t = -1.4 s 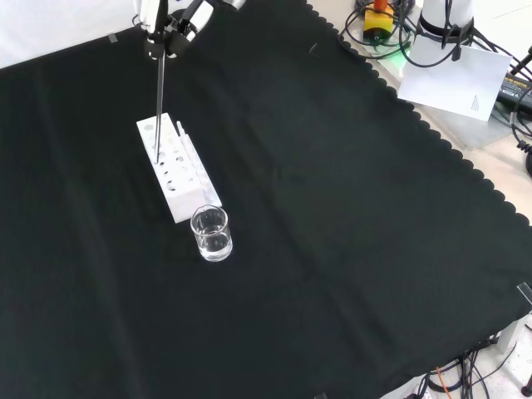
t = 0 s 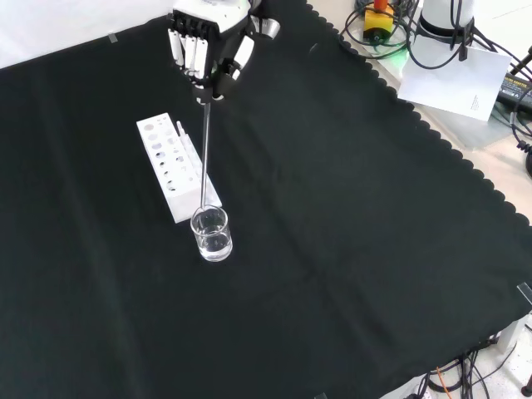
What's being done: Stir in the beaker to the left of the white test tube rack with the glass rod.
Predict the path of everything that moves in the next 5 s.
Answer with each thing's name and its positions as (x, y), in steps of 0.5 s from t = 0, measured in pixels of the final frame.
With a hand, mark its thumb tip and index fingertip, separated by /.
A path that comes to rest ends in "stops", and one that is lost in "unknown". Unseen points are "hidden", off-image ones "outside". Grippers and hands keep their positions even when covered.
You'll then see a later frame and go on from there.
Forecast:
glass rod: (205, 150) (209, 164) (209, 176) (209, 195) (209, 202) (203, 197) (209, 190) (221, 195) (211, 198) (200, 196) (209, 189)
robot hand: (214, 92)/(202, 96) (217, 108)/(205, 112) (215, 124)/(203, 128) (214, 148)/(202, 153) (214, 155)/(201, 160) (208, 150)/(196, 156) (215, 141)/(203, 147) (228, 148)/(216, 153) (217, 150)/(206, 156) (206, 149)/(194, 155) (214, 141)/(202, 146)

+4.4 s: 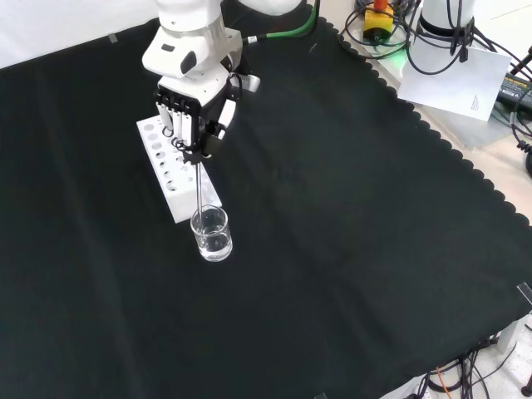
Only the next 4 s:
glass rod: (199, 199) (207, 188) (216, 195) (208, 203) (201, 197) (213, 192) (213, 201) (207, 204) (208, 197)
robot hand: (205, 151)/(193, 157) (212, 140)/(200, 145) (222, 147)/(210, 152) (214, 156)/(201, 162) (206, 149)/(194, 154) (218, 144)/(206, 149) (218, 154)/(206, 160) (212, 157)/(200, 163) (213, 149)/(202, 155)

